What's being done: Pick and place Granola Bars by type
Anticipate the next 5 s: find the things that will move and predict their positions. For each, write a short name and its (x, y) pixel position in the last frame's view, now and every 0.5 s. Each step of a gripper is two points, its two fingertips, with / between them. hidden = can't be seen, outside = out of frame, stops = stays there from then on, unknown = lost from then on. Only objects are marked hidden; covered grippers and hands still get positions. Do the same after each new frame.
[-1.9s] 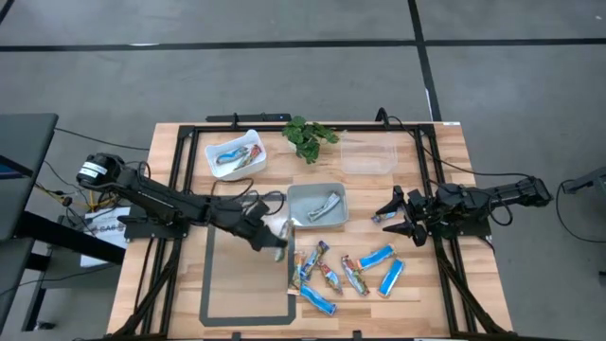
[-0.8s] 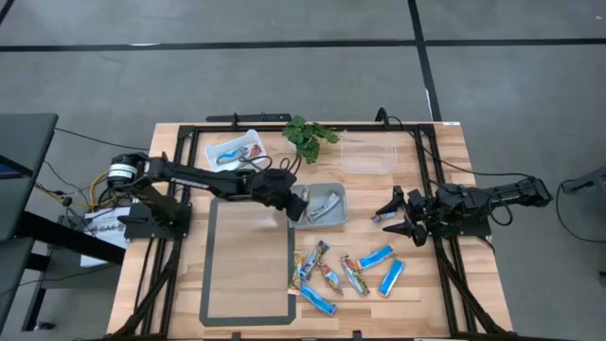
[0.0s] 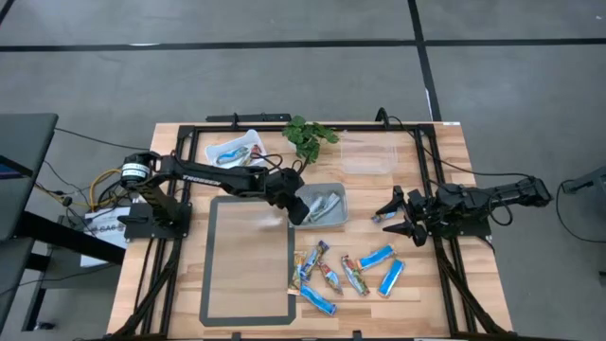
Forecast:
blue and yellow granola bar: (297, 273) (297, 273) (297, 273) (297, 273) (297, 273) (297, 273) (297, 273) (299, 272) (307, 271) (315, 269) (321, 261)
robot's left gripper: (303, 203)/(306, 207) (316, 210)/(319, 215) (314, 252)/(316, 255) (285, 274)/(290, 279) (293, 266)/(299, 271) (296, 261)/(303, 265) (296, 257)/(302, 262) (294, 257)/(303, 263) (296, 260)/(304, 265) (304, 266)/(307, 268) (338, 252)/(340, 255)

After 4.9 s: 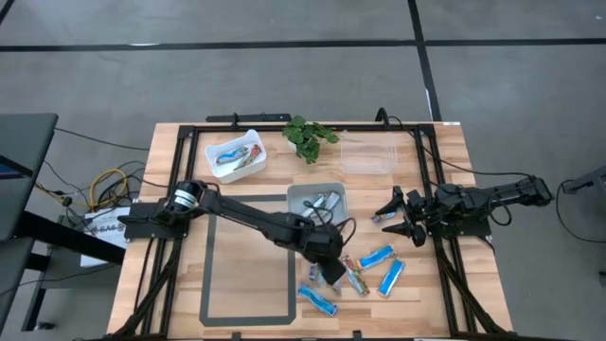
blue and yellow granola bar: (322, 267) (316, 235) (310, 203) (310, 196) (311, 196) (312, 196) hidden (312, 196) stops
robot's left gripper: (330, 259)/(333, 263) (357, 220)/(360, 223) (322, 192)/(325, 196) (316, 183)/(317, 187) (318, 192)/(320, 196) (320, 191)/(324, 200) (341, 219)/(342, 231) (323, 269)/(318, 282) (318, 280)/(311, 292) (315, 295)/(307, 306) (314, 292)/(308, 302)

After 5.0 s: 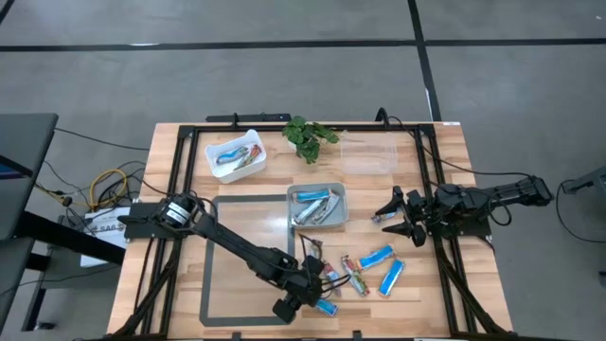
blue granola bar with printed front: (317, 299) (319, 300) (329, 298) (359, 264) (391, 210) (390, 169) (386, 159) (386, 162) stops
robot's left gripper: (314, 292)/(308, 302) (316, 289)/(311, 299) (316, 296)/(315, 299) (356, 280)/(356, 283) (385, 213)/(387, 215) (383, 175)/(385, 177) (379, 168)/(381, 170) (379, 173)/(381, 174) (379, 173)/(381, 175) stops
robot's right gripper: (381, 230)/(375, 215) (381, 230)/(375, 215) (381, 230)/(375, 215) (381, 230)/(375, 214) (381, 226)/(375, 213) (377, 209)/(373, 203) (387, 172)/(384, 165) (387, 171)/(384, 164) (383, 170)/(379, 162) (376, 163)/(375, 159) (373, 163)/(373, 161)

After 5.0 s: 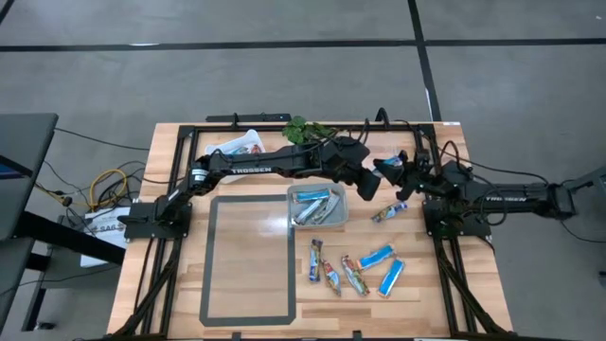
blue granola bar with printed front: (387, 165) (384, 154) (388, 146) (371, 148) (362, 148) (360, 144) (358, 150) stops
robot's left gripper: (376, 175)/(380, 179) (360, 177)/(370, 185) (360, 182)/(370, 190) (358, 183)/(368, 191) (356, 186)/(366, 195) (356, 190)/(366, 199) (351, 190)/(361, 201) (351, 201)/(360, 214) (341, 211)/(349, 226) (332, 207)/(337, 224) (313, 224)/(315, 241)
robot's right gripper: (373, 163)/(373, 161) (378, 144)/(379, 143) (382, 136)/(384, 135) (371, 139)/(373, 139) (364, 144)/(368, 143) (361, 147)/(370, 143) (358, 148)/(366, 144) (358, 162)/(361, 157) (366, 227)/(363, 219) (369, 241)/(367, 234) (365, 244)/(363, 237)

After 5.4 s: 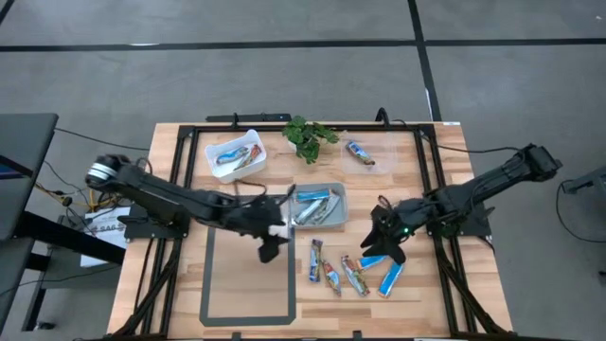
light blue granola bar: (376, 257) (376, 257) (376, 257) (376, 257) hidden hidden hidden hidden (347, 228) (325, 199) (316, 200)
robot's left gripper: (287, 225)/(291, 240) (262, 232)/(263, 245) (256, 232)/(255, 245) (257, 229)/(257, 240) stops
robot's right gripper: (363, 256)/(361, 248) (357, 265)/(356, 257) (372, 269)/(370, 260) (372, 263)/(370, 255) (375, 261)/(372, 253) (375, 266)/(372, 258) (373, 265)/(372, 260) (365, 266)/(365, 265) (335, 243)/(335, 242) (320, 203)/(320, 203) (313, 203)/(313, 203)

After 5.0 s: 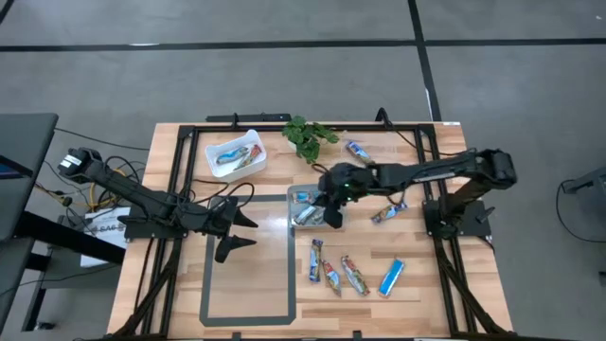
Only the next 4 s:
robot's left gripper: (259, 227)/(257, 242) (259, 226)/(257, 241) (250, 229)/(245, 244) (239, 227)/(233, 242) (235, 222)/(228, 237) stops
robot's right gripper: (313, 203)/(313, 203) (313, 202)/(314, 200) (313, 205)/(315, 194) (312, 203)/(315, 191) (316, 203)/(318, 191) (316, 207)/(318, 194) (322, 214)/(323, 202) (333, 244)/(337, 231) (351, 263)/(357, 249)

